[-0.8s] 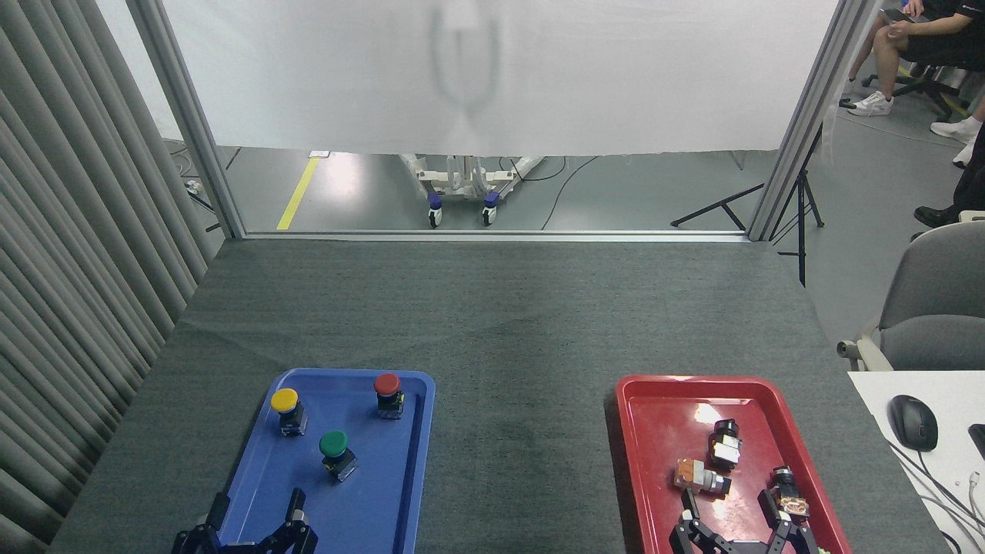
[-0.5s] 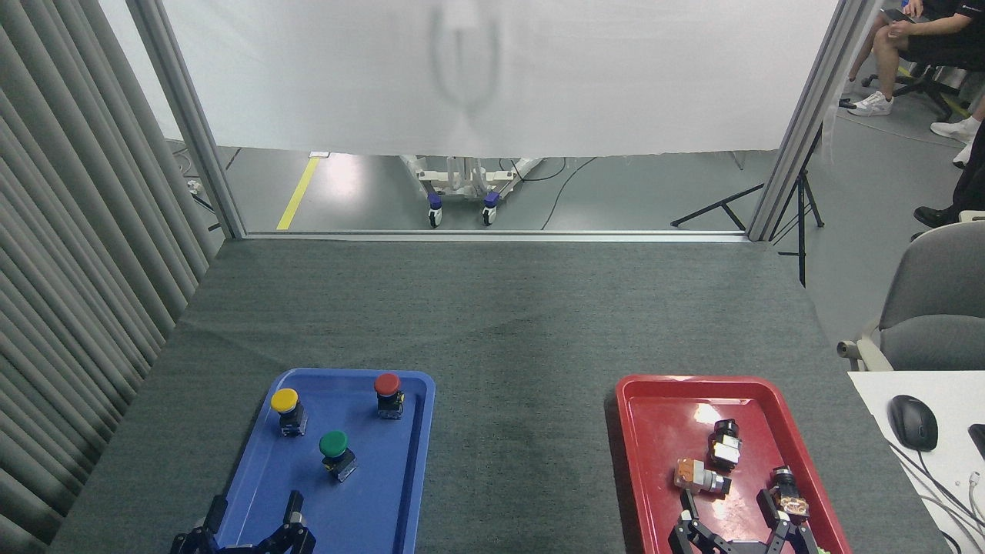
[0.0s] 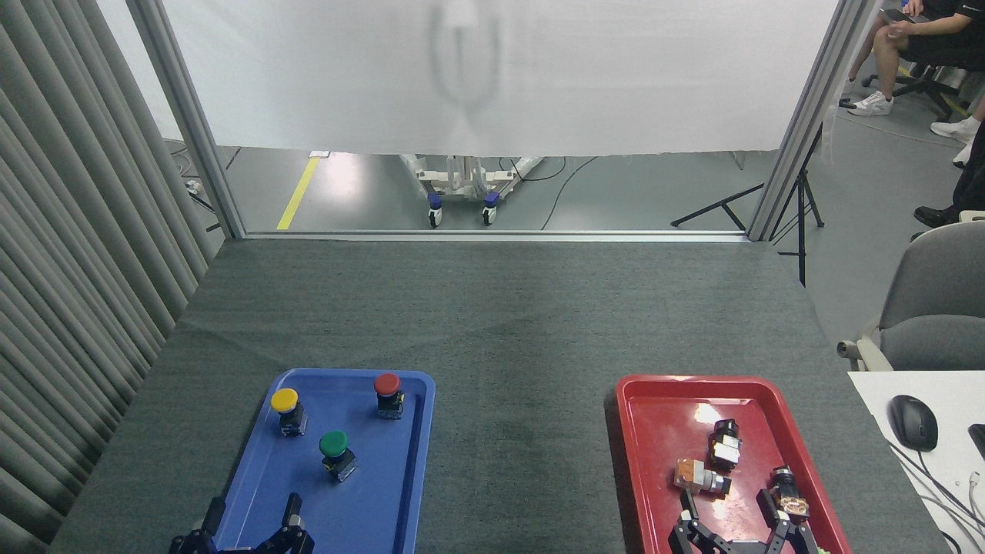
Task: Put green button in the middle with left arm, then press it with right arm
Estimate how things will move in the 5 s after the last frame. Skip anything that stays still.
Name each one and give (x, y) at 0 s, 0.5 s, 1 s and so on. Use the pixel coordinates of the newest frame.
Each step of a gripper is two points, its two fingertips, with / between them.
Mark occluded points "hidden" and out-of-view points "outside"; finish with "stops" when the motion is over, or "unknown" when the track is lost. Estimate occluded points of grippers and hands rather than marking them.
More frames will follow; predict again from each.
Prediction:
green push button: (337, 455) (337, 455) (337, 455) (337, 455) (337, 455) (337, 455) (337, 455) (337, 455) (349, 452) (446, 434) (527, 473)
robot's left gripper: (218, 494)/(289, 488) (218, 494)/(289, 489) (218, 492)/(289, 488) (218, 497)/(288, 492) (217, 497)/(288, 493) (246, 475)/(310, 479) (290, 456)/(344, 467) (313, 444)/(363, 461) (353, 442)/(353, 442) (450, 404)/(450, 404) (546, 458)/(546, 458)

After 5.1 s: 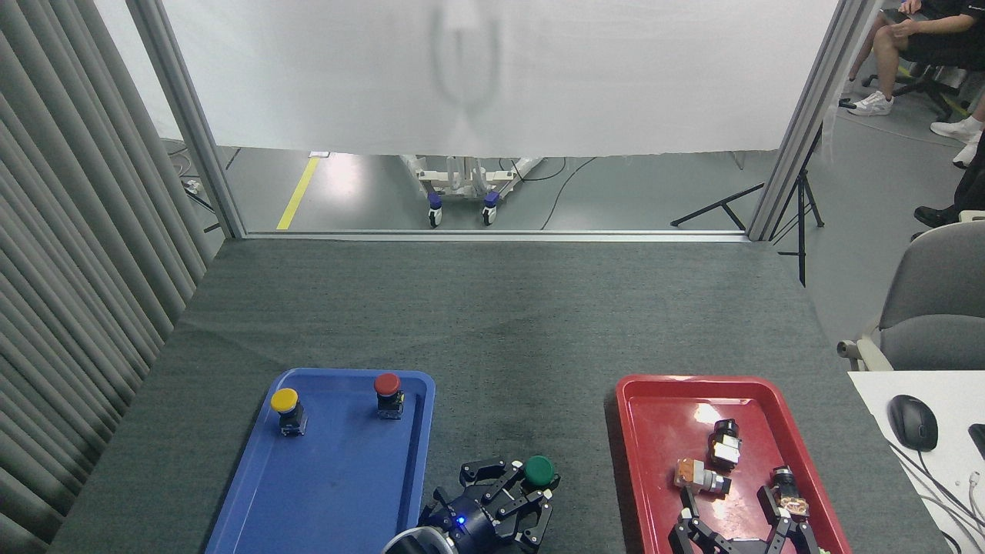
robot's left gripper: (549, 461)/(549, 461) (522, 456)/(568, 499) (520, 450)/(569, 494) (287, 459)/(358, 465) (241, 467)/(314, 464) stops
robot's right gripper: (757, 486)/(686, 488) (756, 487)/(685, 489) (755, 489)/(684, 491) (686, 468)/(638, 472) (576, 452)/(568, 454) (529, 461)/(529, 461) (533, 473)/(533, 473) (533, 472)/(533, 472) (616, 447)/(549, 454) (743, 479)/(668, 478) (772, 495)/(696, 491)

